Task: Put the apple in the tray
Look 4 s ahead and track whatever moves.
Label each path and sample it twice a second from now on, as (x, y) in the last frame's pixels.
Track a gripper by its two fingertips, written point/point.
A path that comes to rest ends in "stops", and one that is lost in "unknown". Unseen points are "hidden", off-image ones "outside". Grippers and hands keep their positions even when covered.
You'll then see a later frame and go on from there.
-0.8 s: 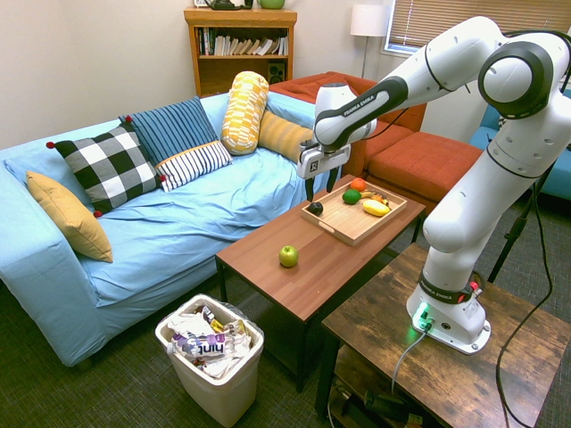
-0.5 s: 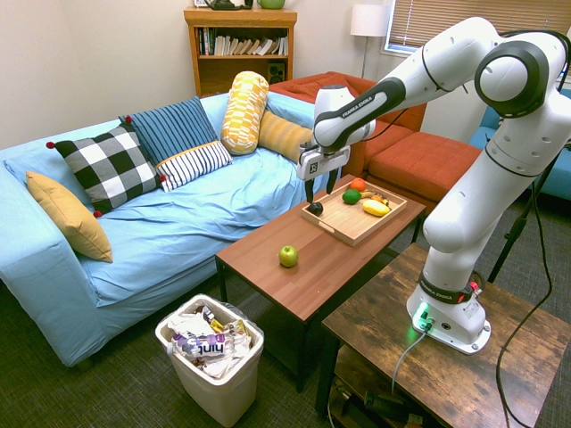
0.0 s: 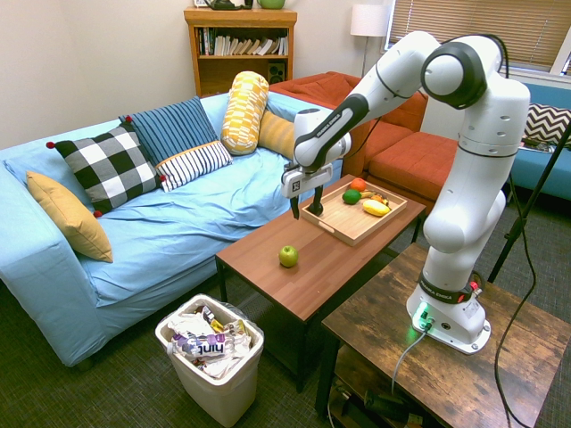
green apple: (288, 256) (288, 256) (288, 256) (287, 257) (300, 238) (315, 215) (331, 192) (344, 198) (347, 206)
robot gripper: (297, 218)/(316, 209) (284, 241)/(303, 230) (281, 257)/(298, 246) (280, 262)/(297, 253) (292, 244)/(309, 236) (307, 220)/(324, 214) (323, 196)/(340, 192) (337, 202)/(353, 198) (340, 209)/(356, 207)

